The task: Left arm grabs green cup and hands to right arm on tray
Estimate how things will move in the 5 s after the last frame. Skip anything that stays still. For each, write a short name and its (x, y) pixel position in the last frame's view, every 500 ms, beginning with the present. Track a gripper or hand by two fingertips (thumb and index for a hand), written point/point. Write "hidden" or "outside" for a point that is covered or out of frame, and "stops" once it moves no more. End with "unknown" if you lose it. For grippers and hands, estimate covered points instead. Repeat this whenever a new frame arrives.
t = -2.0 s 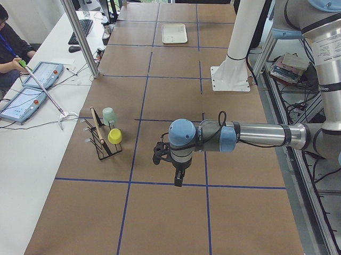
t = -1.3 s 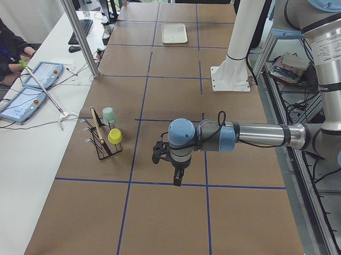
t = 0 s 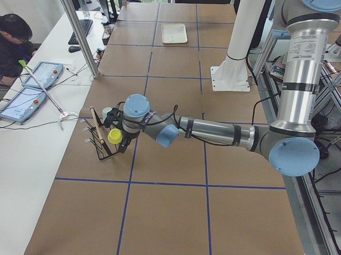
pale green cup: (109, 116) (109, 116) (109, 116) (109, 116) (109, 116) (109, 114) (111, 104) (112, 95) (127, 83) (149, 71) (168, 61)
robot's left gripper: (123, 149)/(132, 133) (112, 120)/(117, 106) (109, 108)/(112, 97) (107, 112)/(110, 102) (106, 117)/(109, 108) (105, 118)/(108, 110) (105, 114)/(107, 107) (106, 97)/(109, 90) (116, 86)/(117, 79) (141, 80)/(141, 72) (168, 65)/(166, 56)
robot's right gripper: (179, 4)/outside (179, 4)/outside (179, 4)/outside (179, 4)/outside (179, 5)/outside (179, 5)/(178, 0) (179, 5)/(178, 0) (179, 5)/(178, 0) (179, 5)/(178, 1) (179, 7)/(177, 3) (171, 10)/(170, 7)

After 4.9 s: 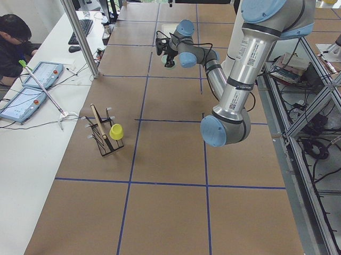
pale green cup: (168, 61) hidden hidden (180, 39) (180, 39) (181, 38) stops
robot's left gripper: (165, 67)/(164, 58) (176, 56)/(174, 47) (177, 52)/(174, 42) (178, 48)/(174, 39) (178, 47)/(174, 39) (178, 47)/(174, 39) (178, 47)/(174, 39) (178, 47)/(174, 39) (180, 47)/(176, 39) stops
robot's right gripper: (172, 9)/(171, 6) (166, 13)/(166, 12) (166, 19)/(167, 20) (170, 19)/(171, 25) (176, 23)/(177, 32) (182, 25)/(182, 36) (184, 27)/(184, 39) (182, 26)/(182, 38) (180, 25)/(180, 37) (179, 27)/(179, 39) (179, 29)/(179, 40)

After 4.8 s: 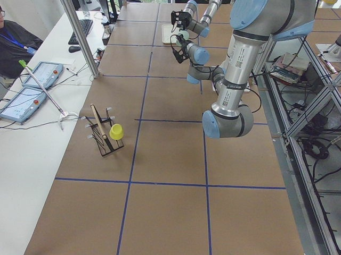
pale green cup: (183, 37) (182, 37) (182, 37) (181, 38) (178, 41) (172, 42) (165, 43) (165, 32) (166, 20) (167, 13) (168, 14)
robot's left gripper: (181, 46)/(177, 38) (181, 45)/(177, 38) (181, 45)/(177, 37) (176, 49)/(171, 37) (164, 56)/(158, 44) (156, 71)/(151, 58) (151, 86)/(148, 73) (157, 94)/(159, 85) (158, 112)/(163, 103) (158, 146)/(163, 132) (173, 184)/(176, 164)
robot's right gripper: (179, 28)/(179, 40) (179, 31)/(179, 39) (179, 35)/(179, 37) (180, 36)/(180, 36) (178, 38)/(178, 39) (170, 49)/(170, 49) (164, 48)/(164, 48) (166, 38)/(166, 38) (167, 25)/(167, 25) (170, 17)/(170, 17) (170, 17)/(170, 17)

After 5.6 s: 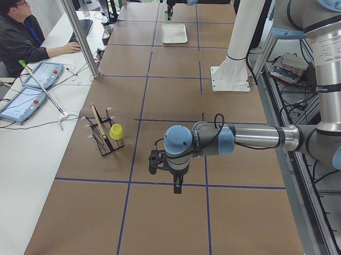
pale green cup: (168, 16) (172, 26) (173, 28) stops
person's right hand: (75, 44)/(80, 45) (75, 44)/(80, 45) (75, 44)/(80, 45) (75, 44)/(80, 45) (75, 44)/(80, 45) (77, 38)/(82, 39) (78, 30)/(84, 31) (80, 23)/(86, 24) (58, 38)/(63, 40) (35, 54)/(39, 57) (22, 63)/(25, 67)
robot's right gripper: (170, 22)/(170, 22) (174, 32)/(174, 31) (176, 35)/(176, 33) (177, 34)/(175, 29) (175, 21)/(173, 16) (178, 9)/(175, 4) (183, 8)/(181, 3) stops

